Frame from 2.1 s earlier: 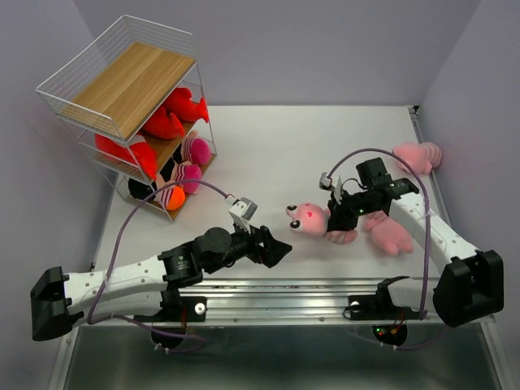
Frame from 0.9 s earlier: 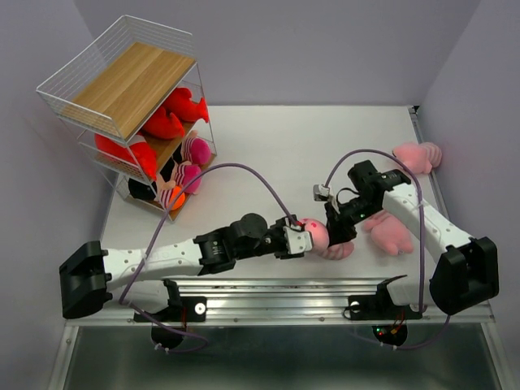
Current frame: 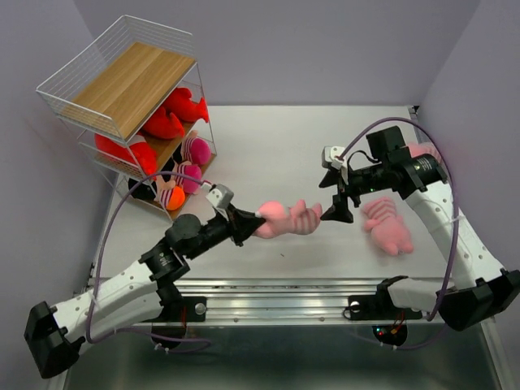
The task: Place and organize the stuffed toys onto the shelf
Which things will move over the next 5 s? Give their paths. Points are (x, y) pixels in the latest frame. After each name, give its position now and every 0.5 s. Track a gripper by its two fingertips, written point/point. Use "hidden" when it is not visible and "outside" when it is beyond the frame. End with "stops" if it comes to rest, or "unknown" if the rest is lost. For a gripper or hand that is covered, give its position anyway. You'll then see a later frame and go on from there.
pink striped plush toy: (284, 219) (283, 203) (280, 206) (279, 206) (278, 203) (274, 185) (269, 160) (221, 104) (143, 91) (117, 82) (104, 77)
robot's left gripper: (264, 218)/(264, 218) (263, 202)/(264, 202) (265, 202)/(265, 202) (261, 201)/(261, 202) (260, 199)/(261, 200) (243, 195)/(257, 201) (223, 205)/(241, 212) (232, 213)/(252, 222) (242, 223)/(262, 233) (237, 224)/(255, 233) (236, 226)/(254, 235)
robot's right gripper: (319, 218)/(319, 187) (317, 214)/(317, 186) (312, 208)/(312, 197) (311, 211)/(310, 197) (307, 207)/(307, 206) (309, 186)/(309, 185) (305, 159)/(305, 159) (260, 107)/(260, 107) (185, 105)/(185, 105) (157, 98)/(158, 97) (143, 104)/(143, 103)

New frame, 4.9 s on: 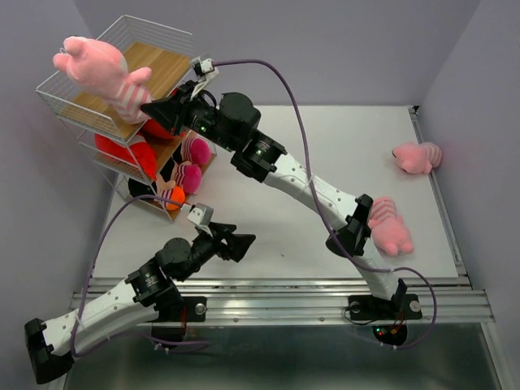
pink striped plush toy: (104, 77) (102, 76) (89, 87) (88, 85) (89, 85) (106, 82) (113, 81) stops
robot's left gripper: (236, 226)/(254, 235) (236, 226)/(254, 236) (235, 227)/(254, 236) (235, 226)/(254, 236) (235, 226)/(254, 235) (235, 226)/(253, 235) (234, 226)/(252, 235) (241, 183)/(263, 195) (211, 106)/(247, 112) (130, 79)/(168, 80) (146, 71)/(173, 76)
robot's right gripper: (144, 102)/(145, 102) (142, 103)/(143, 102) (133, 110)/(137, 108) (132, 108)/(138, 104) (131, 107)/(138, 103) (129, 109)/(138, 103) (138, 113)/(158, 92) (289, 129)/(309, 101) (309, 234)/(313, 207) (307, 249)/(306, 226) (309, 256)/(306, 231)

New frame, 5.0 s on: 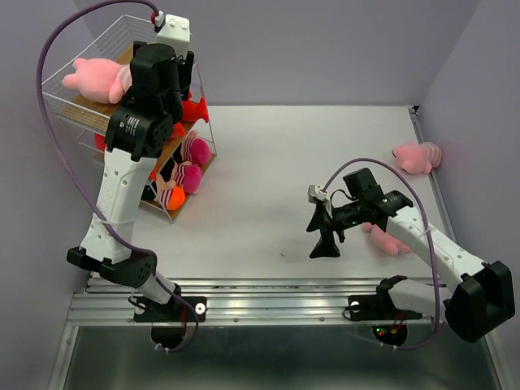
pink striped plush toy: (113, 81) (110, 82) (108, 84) (107, 87) (105, 91) stops
robot's left gripper: (146, 71)/(173, 76) (141, 72)/(172, 77) (129, 79)/(156, 83) (141, 80)/(141, 80) (121, 90)/(121, 90) (123, 99)/(123, 99) (125, 104)/(125, 104) (118, 108)/(118, 108) (118, 113)/(118, 113) (117, 118)/(117, 118) (115, 119)/(115, 119)

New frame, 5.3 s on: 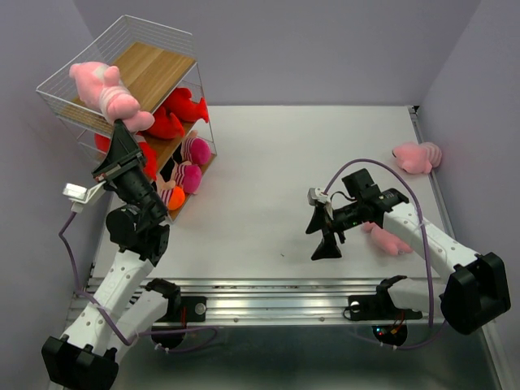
pink striped plush toy: (388, 227) (388, 227) (388, 227) (388, 227) (388, 227) (388, 227) (388, 227) (385, 228) (371, 228) (357, 236) (341, 234)
robot's left gripper: (117, 120)/(117, 120) (123, 124)/(122, 119) (123, 128)/(122, 118) (123, 139)/(121, 127) (136, 168)/(149, 159) (196, 193)/(215, 190) (232, 215)/(247, 216) (259, 237)/(272, 240) (279, 241)/(293, 245) (319, 231)/(335, 238) (335, 237)/(338, 238)
robot's right gripper: (310, 257)/(306, 233) (310, 257)/(306, 233) (311, 257)/(306, 233) (311, 257)/(306, 233) (313, 250)/(312, 226) (360, 196)/(381, 185) (383, 213)/(408, 202) (384, 226)/(391, 224) (369, 224)/(370, 222) (353, 233)/(353, 231) (347, 239)/(347, 236)

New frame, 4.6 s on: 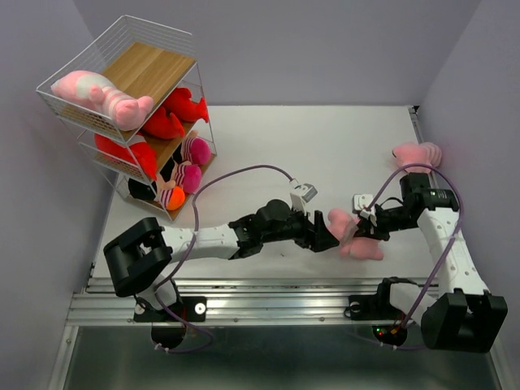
pink striped plush toy: (354, 237) (338, 233) (310, 214) (298, 202) (293, 200) (304, 216) (312, 234) (313, 232) (312, 225) (314, 192) (316, 171)
robot's left gripper: (323, 234)/(339, 242) (336, 237)/(336, 237) (302, 216)/(303, 217) (281, 206)/(283, 207) (284, 212)/(285, 214) (295, 218)/(295, 221) (302, 238)/(302, 240) (304, 236)/(304, 239) (288, 209)/(308, 233) (265, 209)/(276, 206) (293, 214)/(300, 198)
robot's right gripper: (352, 235)/(352, 232) (346, 240)/(346, 234) (341, 228)/(341, 205) (331, 204)/(336, 193) (330, 195)/(338, 186) (333, 217)/(331, 188) (320, 241)/(309, 211) (313, 236)/(312, 235) (316, 228)/(316, 226) (311, 200)/(311, 198) (311, 183)/(312, 181)

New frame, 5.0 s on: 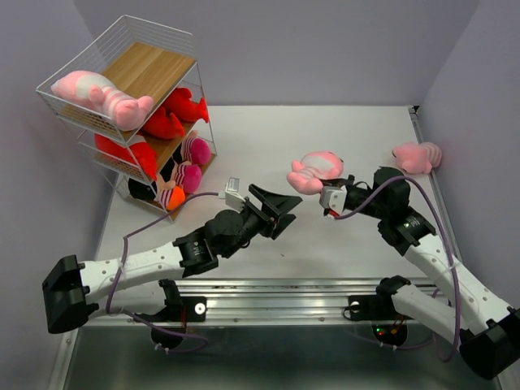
pink striped plush toy: (316, 171) (316, 172) (316, 173) (316, 175) (307, 177) (282, 158) (271, 124) (251, 92) (178, 60) (137, 44) (130, 53)
robot's left gripper: (293, 214)/(300, 198) (294, 199)/(298, 182) (302, 191)/(304, 182) (302, 191)/(305, 180) (303, 183)/(303, 183) (275, 168)/(275, 168) (273, 133)/(273, 133) (265, 121)/(265, 121) (196, 77)/(196, 77) (173, 54)/(173, 54) (159, 71)/(159, 71)
robot's right gripper: (311, 183)/(312, 181) (312, 183)/(312, 181) (311, 185)/(312, 183) (311, 184)/(312, 182) (310, 192)/(313, 180) (315, 192)/(327, 156) (317, 226)/(327, 195) (316, 230)/(326, 200) (318, 239)/(328, 210) stops

